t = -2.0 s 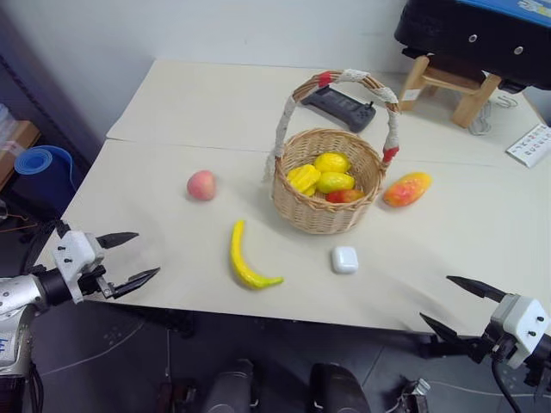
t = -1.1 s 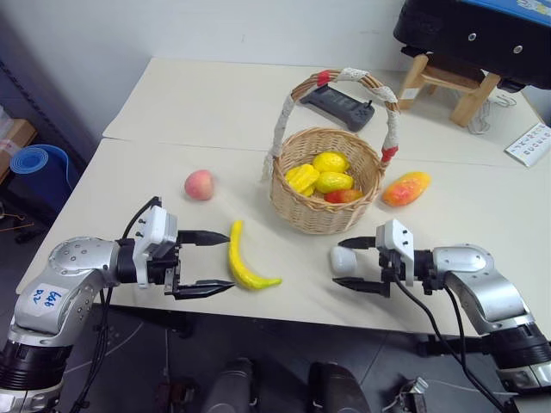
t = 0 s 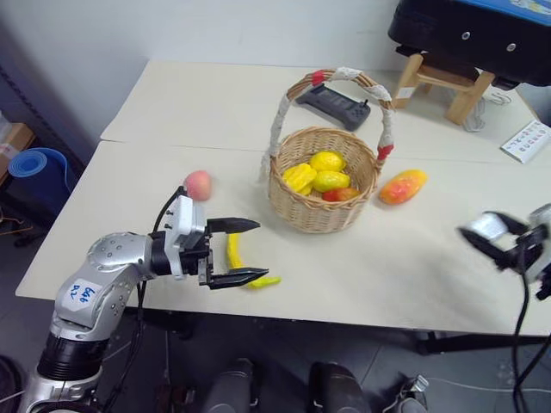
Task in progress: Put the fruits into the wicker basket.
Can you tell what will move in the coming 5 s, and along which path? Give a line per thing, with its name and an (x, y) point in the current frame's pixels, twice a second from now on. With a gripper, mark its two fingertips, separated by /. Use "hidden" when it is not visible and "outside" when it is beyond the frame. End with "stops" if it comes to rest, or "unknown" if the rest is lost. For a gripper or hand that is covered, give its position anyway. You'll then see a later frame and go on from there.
white earbud case: (489, 227) (504, 246) (496, 244) (501, 250) (494, 245) (494, 244) (496, 245) (497, 244) (490, 241) (488, 239) (497, 245)
pink peach: (198, 186) (195, 187) (189, 188) (194, 188) (185, 190) (185, 184) (247, 172) (320, 177) (315, 184) (312, 184) (321, 184)
yellow banana: (241, 262) (238, 263) (234, 265) (238, 264) (232, 266) (233, 265) (235, 264) (236, 263) (231, 266) (229, 266) (237, 267)
red-yellow mango: (403, 187) (399, 186) (394, 185) (399, 189) (391, 186) (392, 185) (395, 186) (395, 185) (389, 185) (386, 183) (396, 185)
wicker basket: (324, 169) (319, 169) (314, 169) (320, 172) (312, 171) (313, 170) (315, 169) (316, 169) (310, 169) (309, 169) (317, 169)
left gripper: (261, 225)/(269, 271) (264, 215)/(275, 260) (160, 221)/(184, 247) (53, 248)/(91, 256) (159, 181)/(187, 193) (185, 173)/(204, 189) (245, 148)/(261, 177) (313, 131)/(325, 170) (173, 196)/(174, 233) (235, 236)/(213, 277) (243, 266)/(222, 291)
right gripper: (485, 212)/(457, 228) (504, 236)/(475, 241) (428, 227)/(403, 259) (355, 214)/(327, 264) (355, 214)/(328, 261) (369, 211)/(336, 254) (400, 208)/(359, 246) (412, 220)/(370, 256) (381, 234)/(355, 279) (366, 233)/(345, 278) (368, 234)/(346, 277)

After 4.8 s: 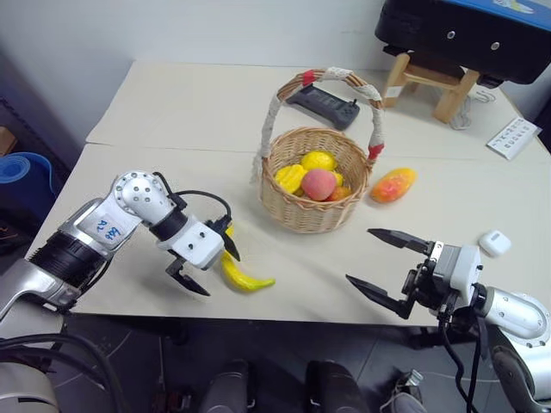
pink peach: (319, 184) (325, 183) (325, 183) (323, 183) (320, 183) (319, 183) (312, 183) (308, 182) (308, 182) (307, 182) hidden
yellow banana: (235, 265) (240, 271) (316, 171) (305, 161) (296, 165) (295, 165) (288, 164) (284, 164) (284, 164) (284, 164) (290, 164)
red-yellow mango: (393, 185) (399, 186) (399, 186) (399, 186) (397, 185) (396, 184) (389, 182) (380, 179) (390, 182) (369, 177) (305, 167)
left gripper: (240, 262)/(211, 296) (246, 273)/(238, 284) (324, 168)/(331, 174) (307, 133)/(316, 159) (237, 161)/(245, 198) (220, 154)/(231, 194) (229, 144)/(242, 184) (232, 147)/(245, 187) (231, 151)/(244, 191) (222, 163)/(234, 202) (215, 169)/(228, 208)
right gripper: (367, 230)/(345, 274) (370, 239)/(346, 281) (412, 223)/(377, 255) (443, 233)/(402, 261) (498, 243)/(452, 259) (462, 199)/(426, 202) (413, 163)/(385, 162) (398, 166)/(372, 169) (401, 175)/(374, 185) (376, 168)/(349, 185) (329, 167)/(306, 189)

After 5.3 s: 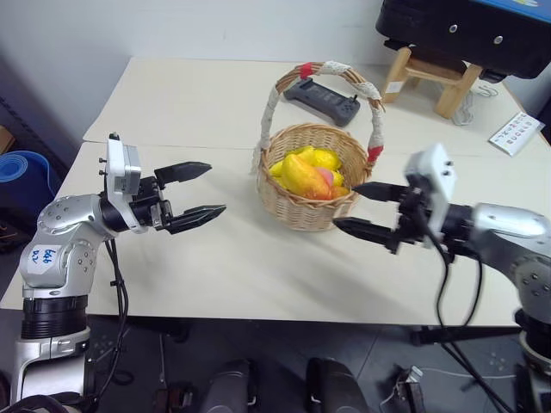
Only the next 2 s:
pink peach: (318, 182) (313, 183) (333, 183) (422, 172) (462, 181)
yellow banana: (293, 163) (290, 164) (314, 161) (414, 145) (458, 154)
red-yellow mango: (304, 177) (299, 179) (315, 177) (401, 157) (447, 162)
wicker basket: (313, 166) (310, 167) (333, 166) (428, 154) (465, 169)
left gripper: (213, 166)/(227, 206) (220, 166)/(233, 207) (230, 165)/(242, 206) (248, 165)/(256, 205) (257, 164)/(263, 205)
right gripper: (350, 188)/(331, 221) (372, 159)/(355, 181) (369, 147)/(363, 157) (476, 144)/(466, 152) (519, 157)/(507, 163)

